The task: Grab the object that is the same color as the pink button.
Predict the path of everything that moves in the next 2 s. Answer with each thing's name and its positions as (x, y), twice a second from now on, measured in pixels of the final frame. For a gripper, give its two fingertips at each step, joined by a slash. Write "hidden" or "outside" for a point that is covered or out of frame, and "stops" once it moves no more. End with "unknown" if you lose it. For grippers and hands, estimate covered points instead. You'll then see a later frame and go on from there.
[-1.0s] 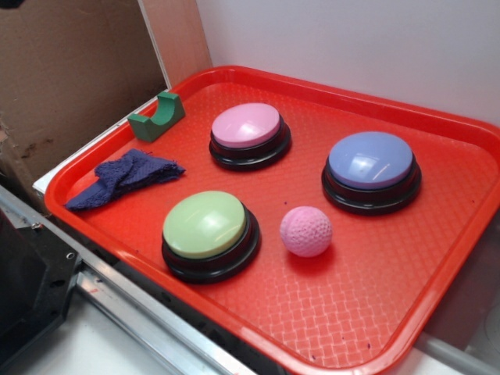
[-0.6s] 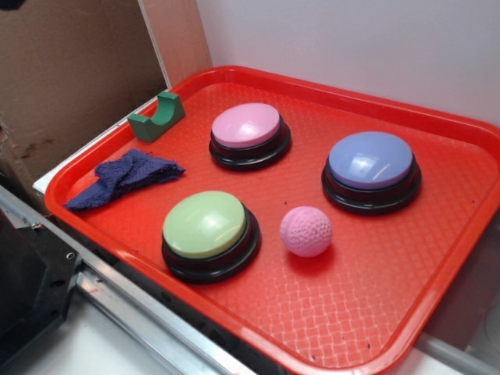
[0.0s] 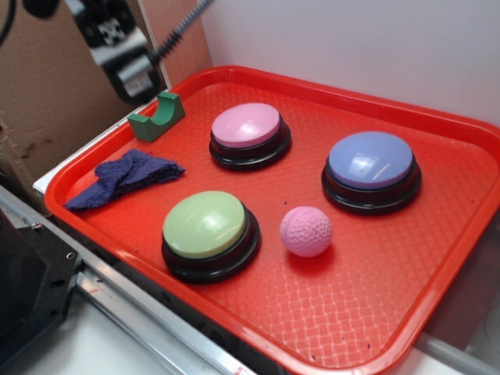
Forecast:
pink dimpled ball: (306, 231) (306, 231) (306, 231) (304, 227) (262, 136)
robot's right gripper: (124, 50)/(144, 88) (242, 142)/(265, 191) (300, 216)/(321, 270) (313, 229)/(330, 272) (266, 155)/(290, 176)

